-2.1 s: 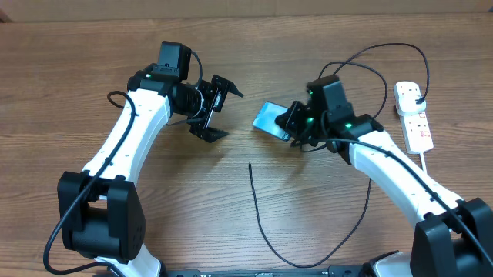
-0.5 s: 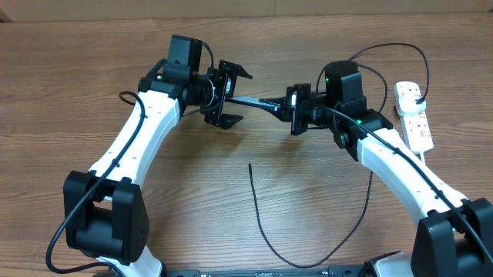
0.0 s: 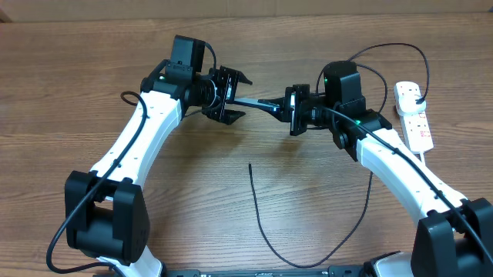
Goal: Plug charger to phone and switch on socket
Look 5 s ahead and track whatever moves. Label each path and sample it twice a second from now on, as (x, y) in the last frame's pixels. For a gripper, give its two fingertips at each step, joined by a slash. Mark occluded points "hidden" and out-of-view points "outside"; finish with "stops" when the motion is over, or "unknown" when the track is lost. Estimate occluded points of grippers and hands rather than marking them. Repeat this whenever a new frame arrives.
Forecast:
blue-screen Galaxy phone: (253, 103) (253, 103) (253, 103) (253, 102) (253, 101) (255, 104) (256, 105) (232, 98) (207, 92) (194, 88) (191, 85)
robot's left gripper: (244, 111)/(250, 84) (247, 107)/(251, 91) (247, 104)/(250, 94) (248, 103)/(249, 97) (248, 101)/(249, 97) (248, 100)/(249, 98) (245, 99)/(245, 98) (219, 89)/(219, 89) (189, 80)/(189, 79) (193, 67)/(193, 67) (187, 64)/(188, 64)
robot's right gripper: (260, 105)/(260, 105) (260, 105)/(260, 105) (261, 105)/(261, 105) (261, 104)/(261, 105) (261, 104)/(261, 104) (259, 101)/(259, 112) (259, 88)/(258, 124) (264, 82)/(264, 123) (269, 82)/(276, 117) (265, 95)/(281, 112) (252, 115)/(281, 125)

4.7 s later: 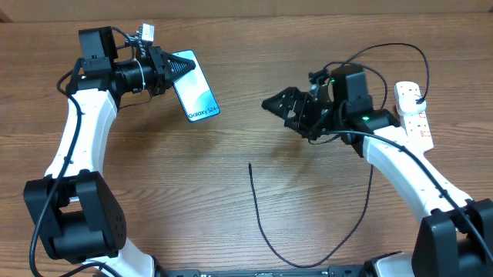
blue-screen Galaxy phone: (193, 86) (190, 85) (188, 85) (186, 84) (184, 84) stops
black charger cable plug: (250, 168) (250, 168) (250, 168) (250, 168) (250, 168) (250, 168) (250, 168) (250, 168) (250, 168) (252, 167) (253, 152)
robot's left gripper: (192, 65)/(192, 64) (187, 64)/(187, 64) (185, 64)/(185, 63) (179, 63)/(179, 63) stops
robot's right gripper: (264, 107)/(285, 123) (253, 128)/(286, 135) (249, 146)/(285, 147) (247, 163)/(280, 163) (237, 176)/(270, 173) (239, 176)/(269, 173) (244, 174)/(263, 172) (249, 175)/(260, 174) (253, 176)/(256, 176) (254, 176)/(254, 176) (261, 159)/(261, 159)

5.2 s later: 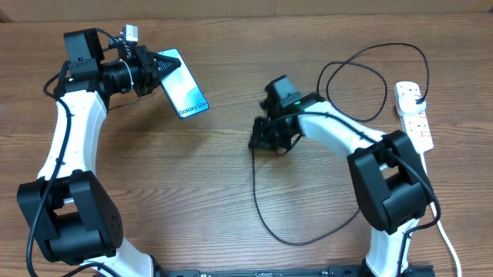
blue-screen Galaxy phone: (182, 84) (181, 73) (180, 57) (178, 47) (180, 46) (183, 46) stops
black charger cable plug: (253, 143) (226, 117) (219, 107) (214, 90) (210, 90) (208, 90) stops
robot's left gripper: (179, 63)/(179, 63) (179, 49)/(179, 49) (177, 33)/(177, 33) (174, 22)/(174, 22) (175, 22)/(175, 22) (180, 23)/(180, 22) stops
robot's right gripper: (249, 143)/(249, 143) (224, 124)/(224, 124) (221, 116)/(221, 116) (217, 100)/(217, 100) (212, 98)/(212, 98) (209, 100)/(209, 100) (209, 98)/(209, 98) stops

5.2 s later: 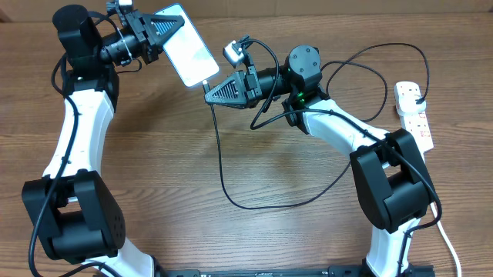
blue-screen Galaxy phone: (186, 45) (190, 48) (184, 55) (185, 55) (186, 55) (187, 58) (184, 65) (166, 66) (197, 77) (238, 111) (249, 131)
black charger cable plug: (206, 86) (206, 89) (201, 99) (202, 99) (203, 99) (202, 104) (195, 112) (179, 112) (207, 124) (243, 151) (250, 166)
robot's left gripper: (184, 22)/(184, 22) (190, 25)/(190, 25) (187, 31)/(187, 30) (190, 31)/(190, 30) (190, 31)/(190, 30) (192, 32)/(192, 31) (179, 37)/(179, 37) (164, 40)/(164, 40) (207, 51)/(207, 51) (249, 95)/(249, 95) (258, 123)/(258, 123)
robot's right gripper: (207, 96)/(207, 96) (205, 100)/(205, 100) (204, 106)/(204, 106) (204, 106)/(204, 106) (204, 106)/(204, 106) (203, 102)/(203, 103) (210, 84)/(209, 92) (240, 83)/(249, 107) (278, 97)/(301, 114) (310, 84)/(338, 100) (312, 87)/(341, 103)

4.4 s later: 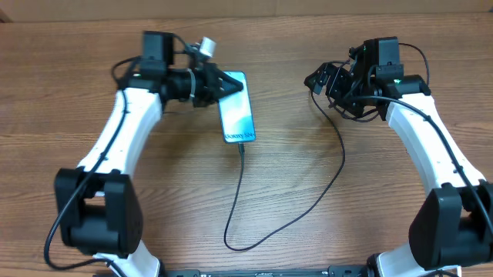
blue-screen Galaxy phone: (236, 107) (247, 127) (254, 139) (256, 138) (255, 138) (255, 140) stops
black charger cable plug: (241, 148) (249, 163) (255, 172) (258, 171) (258, 170) (257, 171) stops
robot's left gripper: (242, 88)/(242, 88) (256, 122)/(256, 122) (263, 125)/(263, 125) (260, 123)/(260, 123) (259, 123)/(259, 123) (257, 125)/(261, 123) (256, 127)/(261, 124) (251, 132)/(263, 126) (244, 137)/(262, 128) (238, 139)/(265, 125) (213, 145)/(245, 135)
robot's right gripper: (308, 83)/(336, 99) (312, 87)/(341, 103) (312, 89)/(341, 104) (312, 91)/(342, 106) stops

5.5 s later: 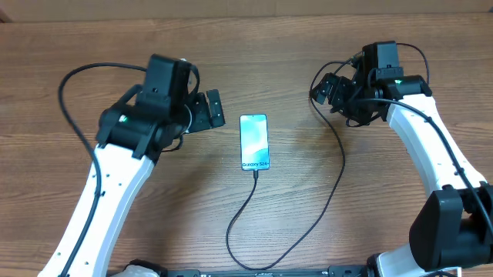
robot's right gripper: (314, 94)/(344, 110) (314, 92)/(343, 107) (399, 66)/(422, 89) (433, 82)/(454, 104) (427, 91)/(448, 111) (409, 95)/(431, 112) (401, 99)/(423, 114) (398, 97)/(421, 110) stops

